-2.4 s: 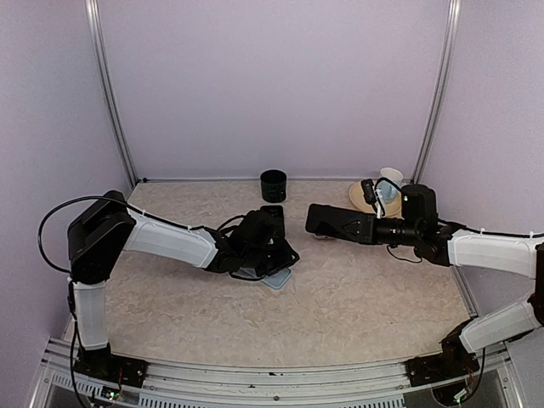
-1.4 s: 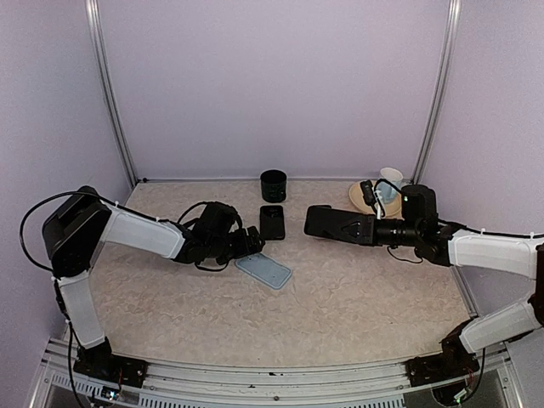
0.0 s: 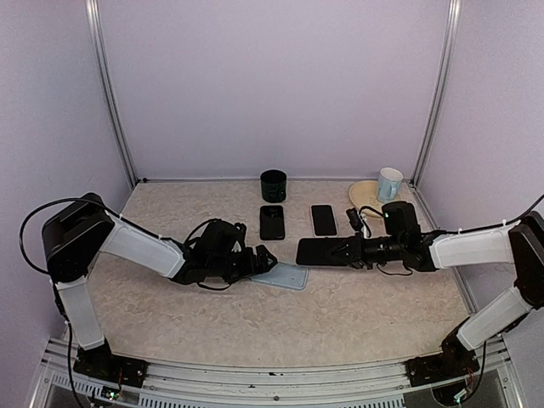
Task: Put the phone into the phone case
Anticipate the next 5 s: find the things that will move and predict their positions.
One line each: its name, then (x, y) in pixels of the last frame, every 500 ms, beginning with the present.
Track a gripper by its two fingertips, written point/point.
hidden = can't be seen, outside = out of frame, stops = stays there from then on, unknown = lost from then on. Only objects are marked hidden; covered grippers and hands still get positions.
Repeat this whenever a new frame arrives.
black phone: (327, 252) (313, 254) (302, 258) (293, 262) (288, 264) (285, 267) (284, 267) stops
robot's right gripper: (327, 255)/(328, 256) (313, 258)/(314, 258) (300, 266)/(300, 267) (295, 265)/(295, 266) (291, 268)/(291, 269) (289, 269)/(289, 270) (288, 270)/(288, 271) (289, 272)/(289, 273) (288, 274)/(289, 275) (286, 273)/(286, 275) (284, 272)/(284, 273)

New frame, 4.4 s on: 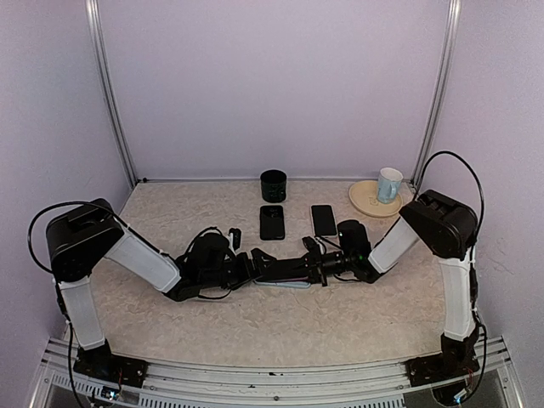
black phone: (283, 270) (282, 270) (278, 271) (277, 268) (277, 267) (277, 265) (277, 261) stops
light blue phone case: (283, 275) (281, 274) (278, 275) (277, 272) (277, 271) (277, 270) (277, 265) (278, 260) stops
robot's left gripper: (254, 273)/(276, 261) (253, 271)/(275, 259) (249, 272)/(270, 260) (252, 273)/(270, 262) (258, 271)/(270, 262) (262, 270)/(271, 262) (264, 264)/(273, 257) (267, 259)/(274, 254) (269, 259)/(275, 255) stops
robot's right gripper: (286, 273)/(286, 274) (284, 272)/(284, 273) (281, 274)/(281, 275) (281, 270)/(281, 270) (281, 271)/(281, 271) (282, 270)/(282, 270) (282, 264)/(282, 265) (283, 260)/(283, 261) stops

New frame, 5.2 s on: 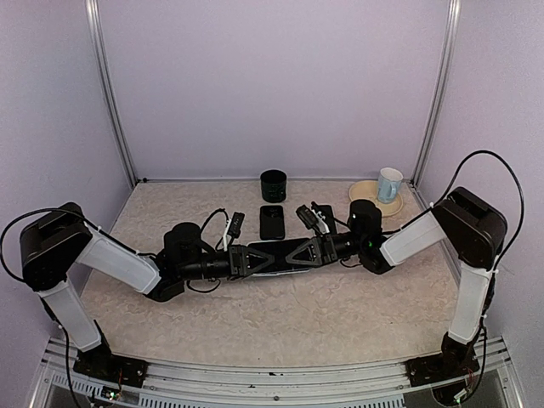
black phone: (279, 258) (279, 258) (279, 259) (275, 263) (267, 259) (263, 257) (260, 259) (255, 257) (245, 249) (246, 246) (257, 248)
light blue phone case: (279, 259) (279, 260) (279, 261) (275, 264) (267, 261) (263, 259) (260, 261) (255, 259) (245, 251) (246, 247) (257, 249)
robot's left gripper: (272, 260)/(274, 259) (273, 261)/(274, 261) (272, 263)/(273, 262) (268, 266)/(269, 265) (260, 262)/(261, 261) (255, 258)/(256, 257) (252, 261)/(253, 260) (249, 261)/(250, 259) (235, 247)/(237, 245) (240, 249)/(242, 247) (251, 251)/(253, 249)
robot's right gripper: (286, 261)/(286, 261) (287, 263)/(286, 263) (288, 262)/(286, 264) (288, 267)/(287, 268) (289, 268)/(288, 268) (287, 267)/(287, 266) (283, 271)/(284, 270) (281, 274)/(282, 271) (291, 292)/(290, 281) (298, 289)/(299, 268) (290, 284)/(293, 262)

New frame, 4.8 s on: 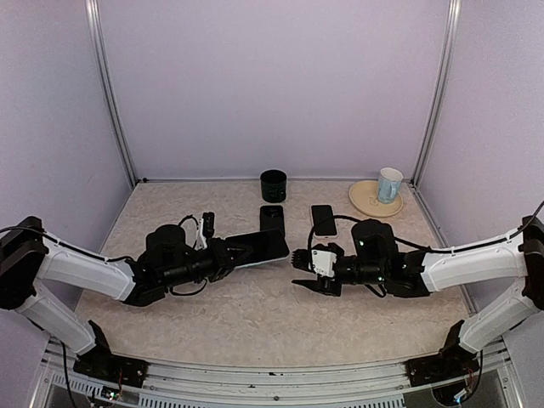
black phone: (256, 248) (260, 247) (262, 245) (263, 246) (264, 246) (264, 249) (265, 252) (265, 252) (264, 257) (265, 258) (271, 252)
light blue phone case: (256, 250) (260, 248) (262, 247) (263, 247) (264, 248) (264, 250) (265, 253) (265, 254) (264, 258) (265, 259) (271, 254)
robot's left gripper: (249, 251)/(251, 249) (254, 249)/(255, 247) (255, 249)/(256, 247) (256, 249)/(258, 247) (258, 250)/(259, 248) (258, 252)/(260, 250) (259, 255)/(261, 253) (260, 256)/(262, 254) (260, 259)/(262, 257) (260, 260)/(262, 259) (264, 254)/(265, 253)
robot's right gripper: (293, 282)/(296, 260) (291, 285)/(294, 263) (292, 281)/(295, 259) (290, 278)/(294, 256) (289, 280)/(292, 258) (288, 282)/(291, 260) (288, 286)/(290, 265) (280, 288)/(281, 267) (270, 294)/(270, 272) (265, 298)/(264, 276) (277, 297)/(279, 258)

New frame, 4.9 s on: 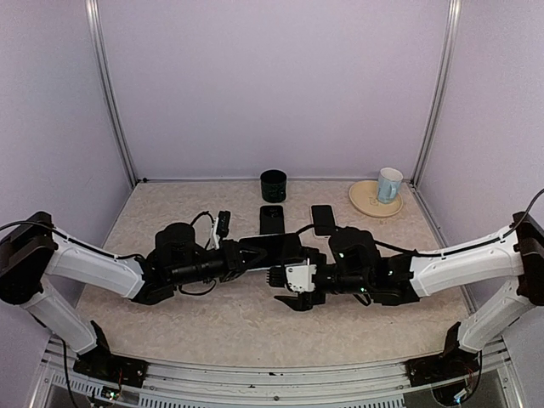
black phone: (270, 252) (275, 255) (277, 258) (279, 261) (278, 259) (278, 256) (276, 251) (275, 251) (275, 255) stops
light blue phone case: (270, 253) (275, 257) (277, 259) (279, 262) (278, 260) (278, 257) (276, 251) (275, 251) (275, 255) stops
robot's left gripper: (263, 254)/(265, 253) (268, 258)/(270, 257) (271, 260)/(273, 259) (271, 264)/(273, 263) (271, 264)/(273, 263) (271, 260)/(272, 259) (268, 250)/(269, 250) (266, 253)/(267, 253) (266, 257)/(266, 257) stops
robot's right gripper: (275, 297)/(277, 260) (279, 287)/(287, 243) (271, 281)/(280, 238) (270, 279)/(274, 246) (272, 281)/(280, 238) (298, 246)/(313, 210) (319, 245)/(319, 226) (317, 248)/(309, 243) (314, 245)/(306, 247) (312, 244)/(307, 245) (308, 245)/(306, 245)

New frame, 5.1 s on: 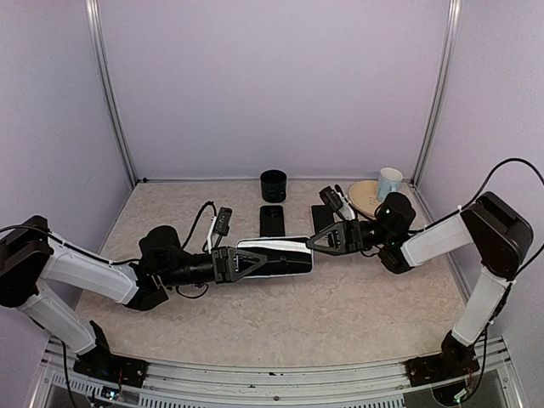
black phone: (274, 257) (270, 251) (266, 258) (262, 249) (262, 247) (263, 246) (263, 246) (261, 246) (264, 246) (261, 244) (253, 256)
light blue phone case: (274, 257) (270, 251) (266, 258) (262, 249) (262, 247) (263, 246) (263, 246) (261, 246) (264, 246) (261, 244) (253, 256)
robot's left gripper: (265, 259)/(266, 259) (262, 254)/(263, 253) (258, 259)/(259, 259) (253, 251)/(254, 251) (253, 250)/(254, 249) (253, 248)/(253, 248) (254, 249)/(254, 249) (252, 249)/(253, 249) (254, 248)/(254, 248) (251, 246)/(252, 246) (245, 258)/(246, 257)
robot's right gripper: (307, 245)/(306, 245) (301, 238)/(300, 238) (302, 237)/(302, 235) (307, 248)/(305, 246) (304, 255)/(300, 252) (302, 260)/(298, 258) (298, 261)/(296, 260) (294, 258)/(294, 258) (302, 259)/(301, 258) (310, 263)/(307, 255) (312, 267)/(313, 234)

